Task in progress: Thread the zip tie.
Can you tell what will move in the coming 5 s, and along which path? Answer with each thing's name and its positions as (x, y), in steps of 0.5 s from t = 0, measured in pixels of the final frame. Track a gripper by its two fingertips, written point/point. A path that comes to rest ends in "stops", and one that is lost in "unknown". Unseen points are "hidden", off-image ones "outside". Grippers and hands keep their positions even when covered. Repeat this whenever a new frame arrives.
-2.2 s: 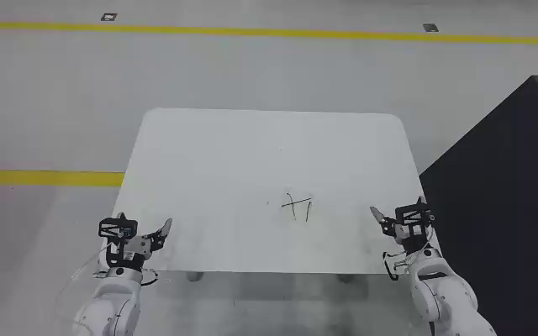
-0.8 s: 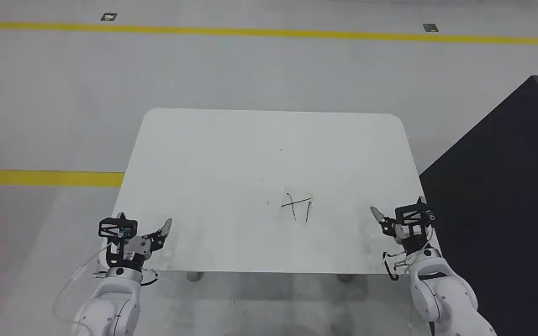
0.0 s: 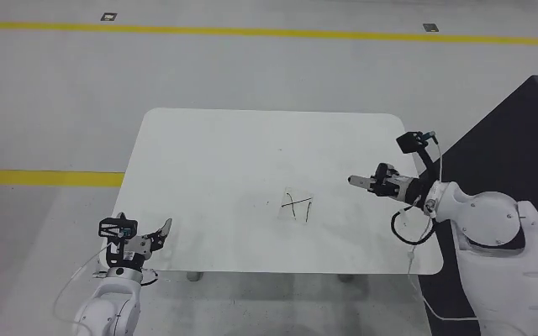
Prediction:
robot's right gripper: (349, 180)/(377, 173) (349, 180)/(376, 174) (347, 182)/(373, 176) (296, 190)/(330, 195) (287, 189)/(323, 194) (279, 189)/(321, 192) (287, 198)/(301, 199) (284, 205)/(298, 202) (285, 208)/(298, 203) (285, 206)/(295, 202) (283, 204)/(292, 201)

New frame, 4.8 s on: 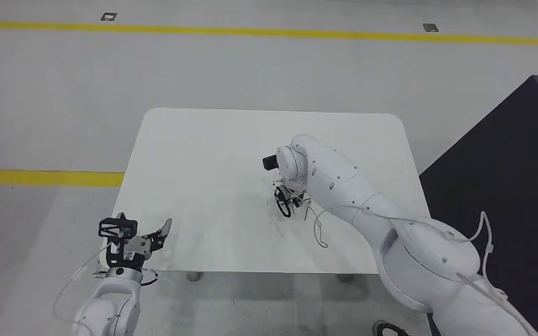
robot's right gripper: (286, 205)/(293, 202) (284, 207)/(294, 205) (286, 204)/(297, 204) (288, 201)/(298, 201) (289, 201)/(292, 201) (291, 201)/(291, 201) (303, 187)/(303, 187) (282, 200)/(292, 200) (294, 203)/(302, 203) (287, 195)/(295, 194) (288, 196)/(297, 194)

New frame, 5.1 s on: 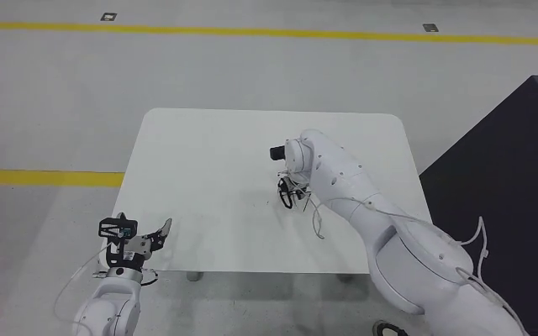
black zip tie: (291, 198) (291, 198) (289, 200) (289, 203) (288, 209) stops
robot's right gripper: (287, 196)/(296, 194) (291, 197)/(296, 196) (291, 202)/(291, 202) (290, 206)/(290, 206) (293, 204)/(293, 204) (287, 203)/(293, 201) (288, 201)/(289, 200) (285, 196)/(286, 195) (279, 195)/(280, 194) (273, 201)/(273, 201) (271, 204)/(271, 204)

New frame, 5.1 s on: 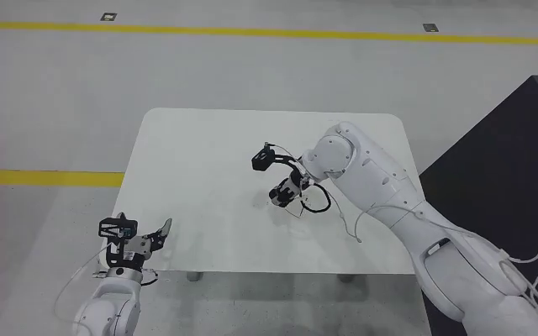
robot's right gripper: (273, 204)/(273, 204) (288, 206)/(289, 206) (284, 205)/(287, 201) (284, 207)/(287, 203) (283, 208)/(288, 201) (282, 208)/(288, 200) (281, 208)/(286, 202) (279, 207)/(281, 203) (278, 208)/(278, 207) stops

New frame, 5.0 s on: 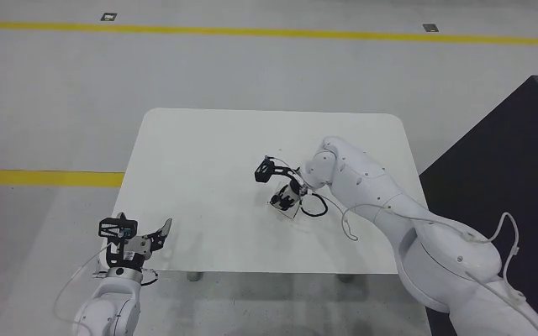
black zip tie: (281, 211) (280, 211) (278, 213) (276, 215) (276, 216) (276, 211) (277, 206) (275, 208) (266, 216) (264, 214) (276, 203)
robot's right gripper: (275, 209)/(275, 208) (274, 209)/(274, 208) (272, 213)/(274, 208) (269, 217)/(272, 211) (270, 218)/(272, 214) (269, 213)/(270, 213) (269, 205)/(269, 205) (268, 209)/(268, 209) (258, 216)/(258, 215) (256, 213)/(256, 213) (271, 199)/(271, 199)

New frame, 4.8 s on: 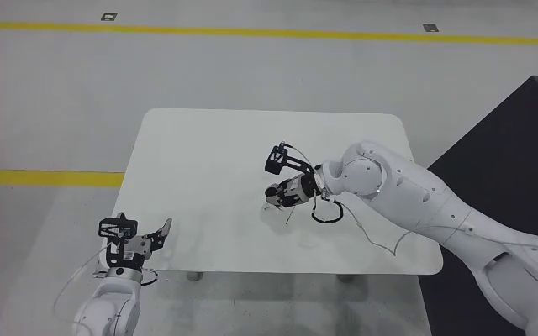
black zip tie: (274, 203) (278, 203) (278, 204) (272, 213) (269, 226) (263, 239) (261, 240) stops
robot's left gripper: (121, 214)/(175, 220) (130, 214)/(182, 222) (152, 213)/(206, 232) (221, 224)/(256, 271) (234, 225)/(266, 276) (240, 222)/(273, 262) (246, 225)/(266, 248) (251, 227)/(267, 245) (255, 228)/(265, 239) (258, 232)/(258, 233) (255, 231)/(255, 232)
robot's right gripper: (267, 201)/(267, 201) (271, 199)/(271, 199) (271, 202)/(271, 202) (267, 221)/(268, 220) (265, 231)/(265, 231) (261, 245)/(261, 245) stops

